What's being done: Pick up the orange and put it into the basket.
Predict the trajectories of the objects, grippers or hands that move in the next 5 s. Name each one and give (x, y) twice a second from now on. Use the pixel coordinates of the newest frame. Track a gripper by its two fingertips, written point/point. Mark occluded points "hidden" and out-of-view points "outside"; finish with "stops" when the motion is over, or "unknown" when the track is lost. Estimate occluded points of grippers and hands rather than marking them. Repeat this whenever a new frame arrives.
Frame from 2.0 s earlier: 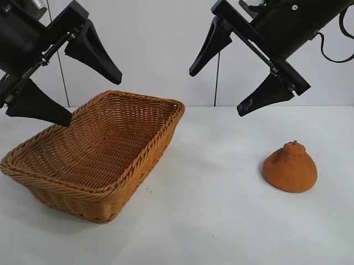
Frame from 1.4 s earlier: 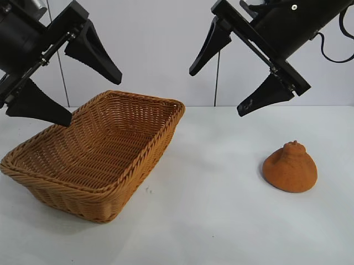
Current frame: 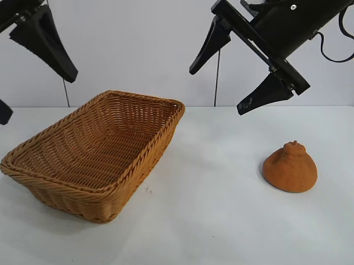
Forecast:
wicker basket: (93, 156) (93, 156) (93, 156) (93, 156) (98, 154) (115, 147) (132, 140) (136, 142) (136, 157) (136, 162) (136, 162)
left gripper: (72, 81)/(6, 123) (58, 106)/(0, 145) (54, 137)/(0, 176) (81, 174)/(25, 225) (61, 184)/(49, 207) (63, 164)/(47, 175) (65, 145)/(46, 143) (69, 139)/(47, 134) (76, 151)/(49, 149) (87, 138)/(32, 146) (50, 102)/(7, 110)

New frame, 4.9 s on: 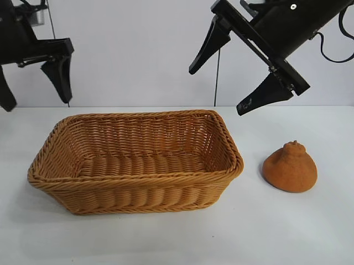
orange with a knobbed top: (290, 168) (290, 168) (290, 168) (290, 168) (290, 168) (290, 168) (290, 168) (290, 168) (290, 168) (294, 157) (289, 125)
left gripper: (67, 103)/(9, 111) (1, 99)/(0, 107) outside outside outside outside outside outside outside outside outside
right gripper: (191, 73)/(240, 113) (191, 73)/(240, 113) (191, 73)/(240, 113) (191, 73)/(240, 113) (192, 56)/(241, 95) (236, 59)/(292, 79) (289, 59)/(340, 75) (285, 98)/(337, 112) (274, 144)/(326, 154) (287, 150)/(321, 152) (289, 118)/(301, 113)

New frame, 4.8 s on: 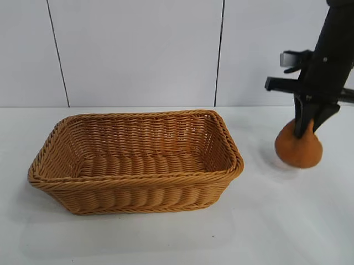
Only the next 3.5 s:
orange with a knobbed top: (299, 144) (268, 87) (199, 97) (136, 130) (136, 155) (136, 160) stops
right gripper: (298, 137)/(310, 131) (268, 79)/(281, 74) (199, 90)/(212, 85) (135, 124)/(148, 120) (122, 146)/(160, 145) (129, 99)/(184, 98) (196, 88)/(248, 90) (277, 90)/(322, 96)

